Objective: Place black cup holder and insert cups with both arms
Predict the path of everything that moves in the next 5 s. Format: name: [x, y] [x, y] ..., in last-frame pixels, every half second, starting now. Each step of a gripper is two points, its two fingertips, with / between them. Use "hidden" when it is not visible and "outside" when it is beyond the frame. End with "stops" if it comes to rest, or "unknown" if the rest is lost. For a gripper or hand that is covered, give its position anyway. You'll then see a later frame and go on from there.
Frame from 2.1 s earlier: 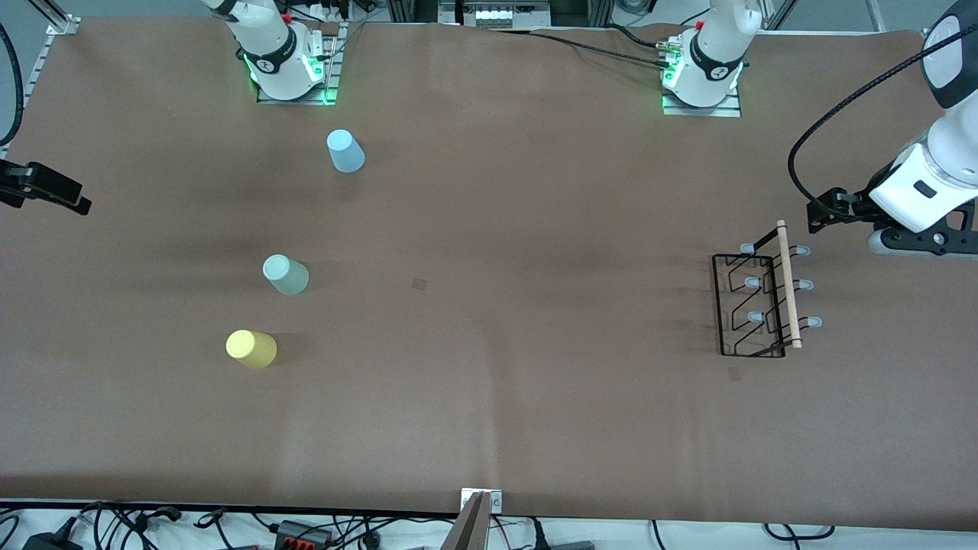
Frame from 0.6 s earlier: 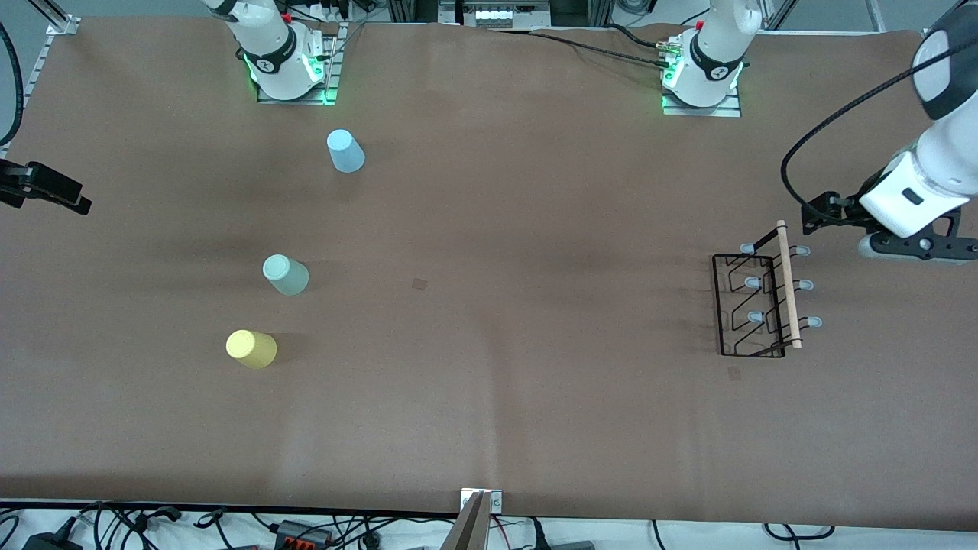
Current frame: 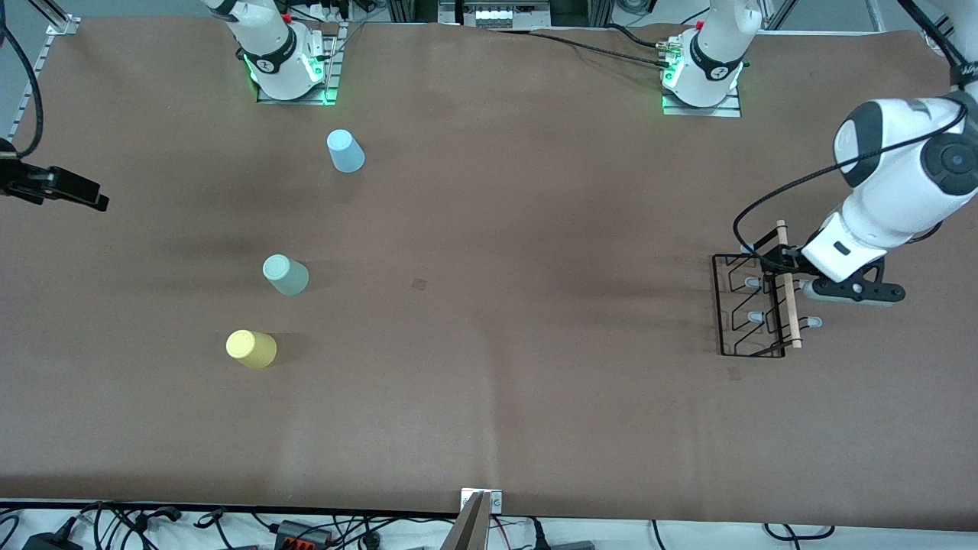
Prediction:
black wire cup holder with wooden handle: [764, 295] [764, 295] [764, 295] [762, 295] [713, 285] [649, 271] [581, 256] [516, 244] [501, 247] [491, 245] [499, 246]
robot's left gripper: [769, 277]/[819, 281] [767, 284]/[806, 286] [767, 283]/[794, 285] [776, 284]/[784, 285] [779, 287]/[787, 287] [740, 274]/[749, 274] [589, 237]/[597, 239] [499, 224]/[507, 225] [494, 231]/[501, 232] stops
robot's right gripper: [46, 199]/[104, 205] [127, 232]/[179, 235] [196, 254]/[239, 260] [242, 261]/[282, 272] [255, 264]/[293, 274] [255, 259]/[292, 269] [256, 259]/[293, 269] [258, 261]/[295, 271] [260, 264]/[297, 274] stops

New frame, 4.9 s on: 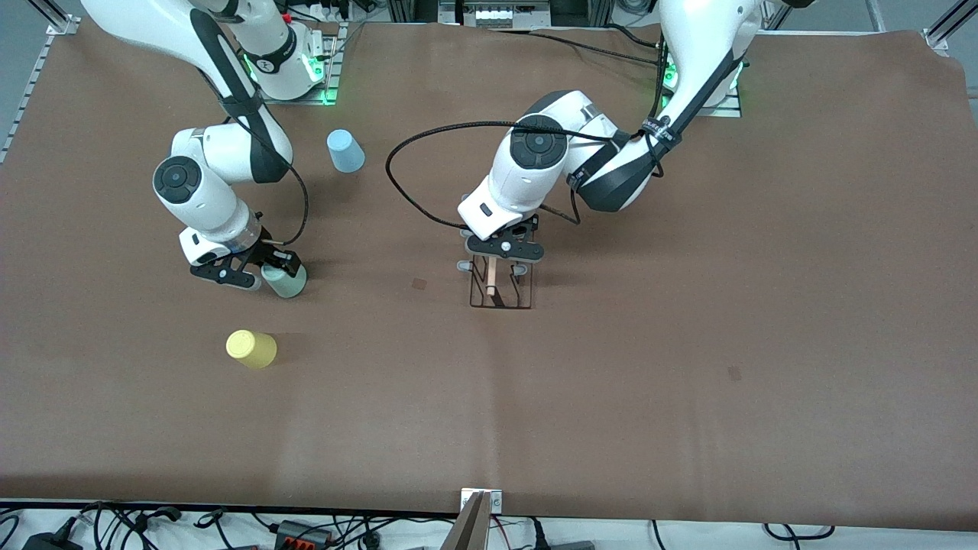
pale green cup: [283, 275] [283, 275] [284, 272] [283, 253] [354, 219] [418, 200] [455, 192] [474, 192] [475, 200] stops
robot's left gripper: [489, 232]/[497, 233] [489, 233]/[496, 234] [476, 234]/[511, 239] [541, 246]/[591, 251] [689, 256]/[744, 268] [792, 243]/[854, 252] [839, 221]/[904, 224] [828, 193]/[891, 196] stops
robot's right gripper: [266, 268]/[292, 274] [265, 268]/[291, 273] [266, 264]/[292, 269] [251, 238]/[280, 244] [340, 207]/[368, 217] [435, 171]/[461, 184] [459, 173]/[483, 187] [461, 173]/[485, 187] [455, 169]/[490, 189] [413, 199]/[451, 217] [281, 250]/[326, 257]

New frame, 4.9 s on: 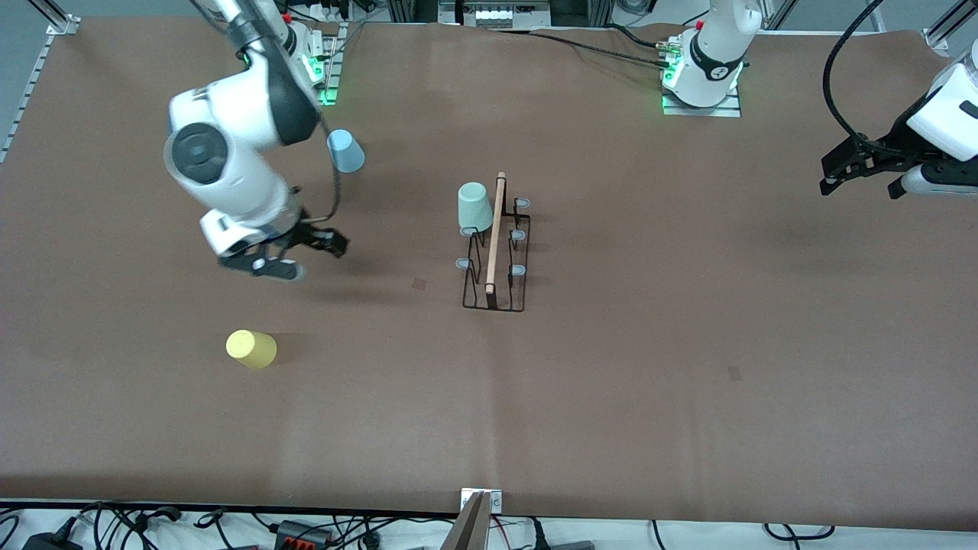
yellow cup: [251, 348] [251, 348] [251, 348] [251, 348] [251, 348] [250, 349] [248, 351] [248, 344] [337, 296] [415, 248] [447, 239]
robot's right gripper: [295, 245]/[339, 253] [194, 285]/[241, 280] [199, 322]/[245, 312] [205, 339]/[249, 330] [215, 348]/[257, 339] [219, 350]/[261, 341] [227, 352]/[256, 346] [224, 346]/[255, 339] [311, 287]/[342, 290] [396, 237]/[426, 247] [430, 227]/[460, 238]

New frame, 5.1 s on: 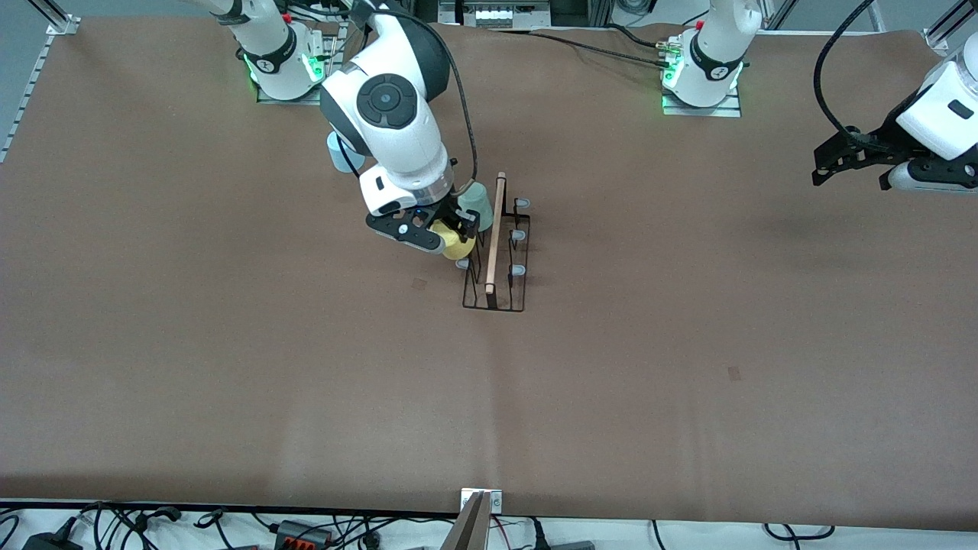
yellow cup: [452, 238] [464, 248] [462, 251] [462, 257] [464, 264] stops
robot's right gripper: [434, 228]/[464, 239] [445, 236]/[475, 246] [444, 239]/[473, 249] [441, 246]/[470, 256] [443, 250]/[472, 260] [434, 249]/[476, 263] [337, 254]/[385, 269] [159, 233]/[210, 252] [35, 203]/[87, 226] outside/[58, 197] [27, 192]/[88, 199]

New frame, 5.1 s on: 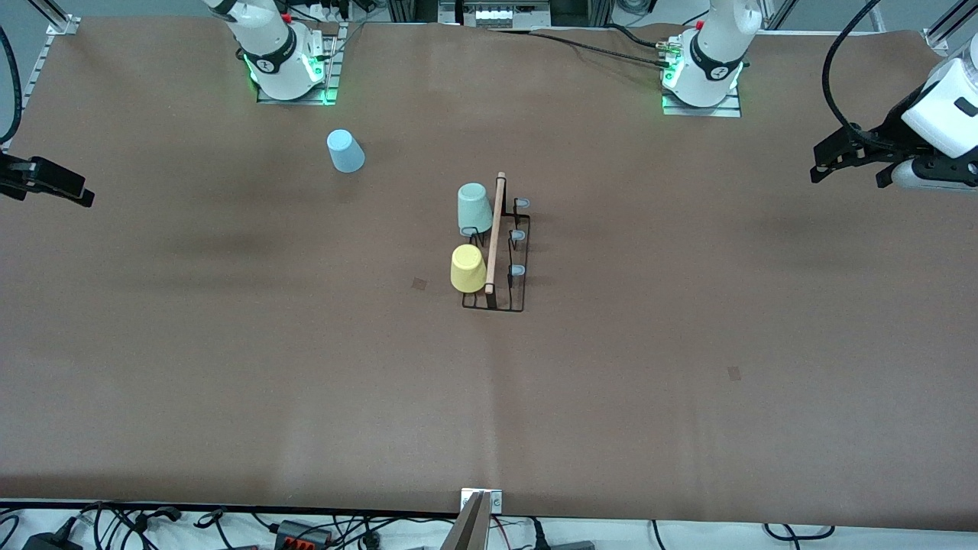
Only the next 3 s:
robot's right gripper: [28, 195]/[89, 201] [34, 198]/[95, 207] [41, 198]/[102, 208] [48, 198]/[110, 207] stops

